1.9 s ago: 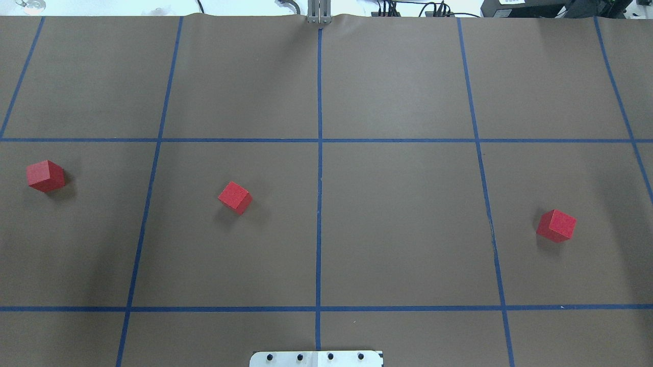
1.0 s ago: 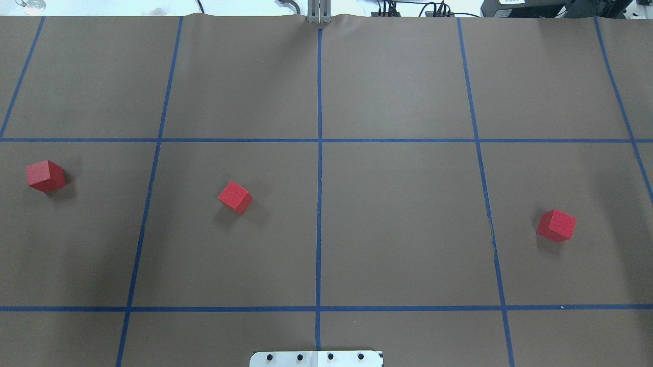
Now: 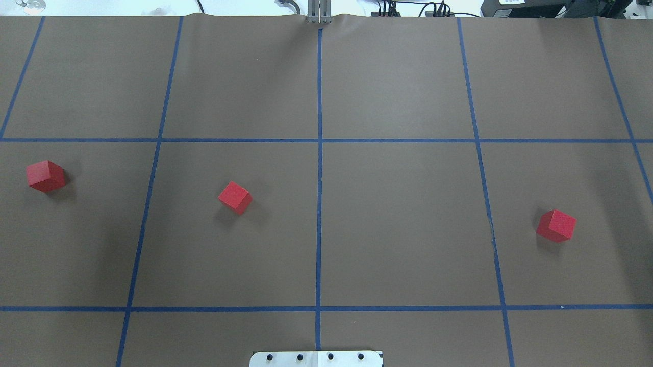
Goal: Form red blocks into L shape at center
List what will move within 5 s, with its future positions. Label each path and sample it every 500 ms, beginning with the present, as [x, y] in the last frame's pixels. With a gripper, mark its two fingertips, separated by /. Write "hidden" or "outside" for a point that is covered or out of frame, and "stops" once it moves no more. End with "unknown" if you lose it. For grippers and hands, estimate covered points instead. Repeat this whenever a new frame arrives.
red cube: [556, 225] [556, 225] [556, 225] [556, 225] [556, 225] [556, 225] [555, 225] [535, 211] [441, 184] [361, 171] hidden
robot's right gripper: outside outside [604, 160]/[646, 167] [555, 192]/[595, 204] [545, 208]/[584, 221] [541, 217]/[580, 229] [541, 224]/[567, 233] [525, 216]/[548, 220] [428, 184]/[449, 183] [349, 175]/[371, 174] [306, 179]/[328, 179]

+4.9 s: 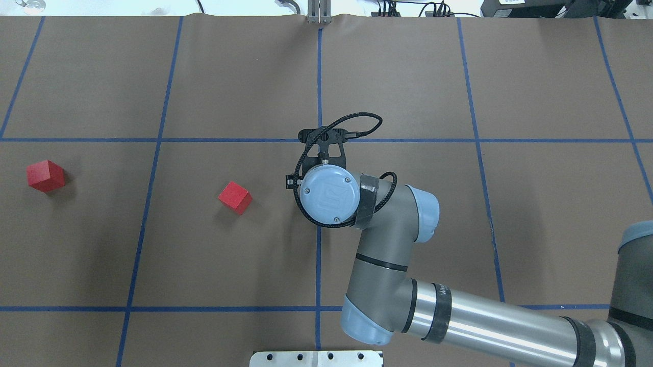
robot's left gripper: outside outside outside outside outside outside outside/[13, 105] [117, 115]/[144, 129] [173, 143]/[202, 157] [208, 175]/[240, 191] [216, 185]/[248, 203]
robot's right gripper: [309, 179]/[331, 178] [303, 187]/[325, 187] [306, 193]/[328, 193] [307, 194]/[329, 194] [304, 194]/[332, 194] [307, 177]/[346, 179] [389, 124]/[433, 126] [533, 83]/[575, 76] outside outside outside

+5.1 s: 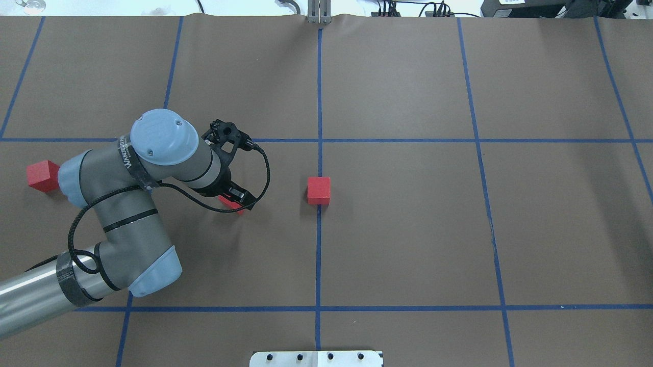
red cube: [235, 198] [235, 198] [236, 198] [237, 199] [251, 191] [280, 174] [305, 166] [320, 162] stops
robot's left gripper: [217, 186]/[248, 204] [224, 188]/[254, 205] [228, 192]/[251, 205] [230, 194]/[249, 205] [240, 188]/[259, 197] [274, 159]/[294, 167] [301, 150]/[322, 153] [313, 162]/[334, 163] stops

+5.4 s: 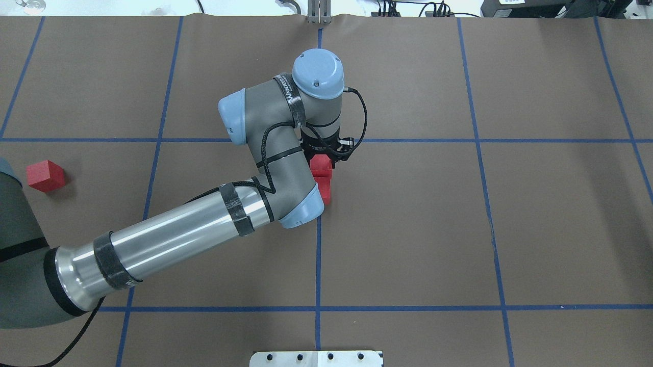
robot's left gripper: [311, 165]/[332, 165] [310, 166]/[331, 166] [309, 167]/[330, 167] [310, 169]/[331, 169] [310, 169]/[331, 169] [309, 169]/[331, 169] [307, 166]/[329, 167] [305, 166]/[331, 166] [300, 153]/[337, 154] [254, 137]/[291, 142] [130, 124]/[161, 138]

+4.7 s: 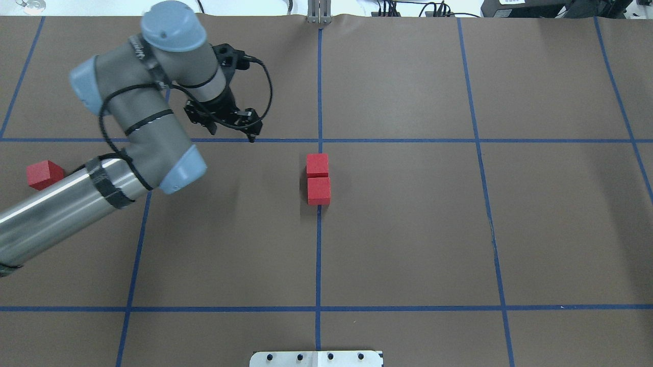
red cube: [46, 176] [46, 176] [46, 176] [46, 176] [46, 176] [46, 176] [46, 176] [47, 177] [50, 178] [81, 151] [137, 124]
robot's left gripper: [215, 132]/[251, 139] [86, 119]/[115, 138] [18, 135]/[34, 164] [4, 153]/[14, 185] [26, 150]/[35, 182] [36, 154]/[43, 185] [37, 160]/[43, 191] [40, 164]/[46, 194] [46, 171]/[50, 190] [75, 144]/[79, 163] [142, 115]/[145, 136]

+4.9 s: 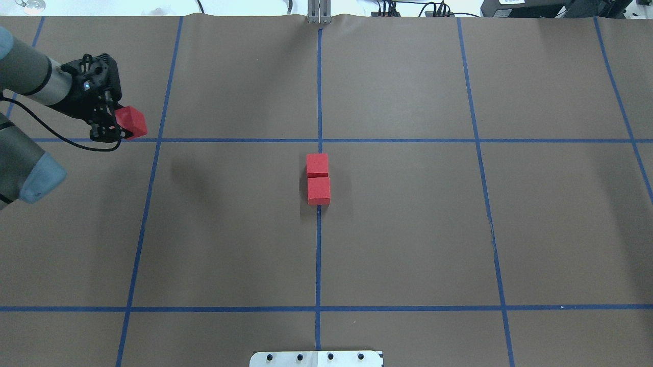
red cube: [130, 122] [204, 140] [264, 154] [285, 158] [292, 160] [292, 163] stops
robot's left gripper: [132, 116]/[135, 136] [216, 128]/[217, 149] [263, 147]/[265, 168] [288, 149]/[288, 169] [292, 151]/[291, 170] [292, 154]/[292, 174] stops

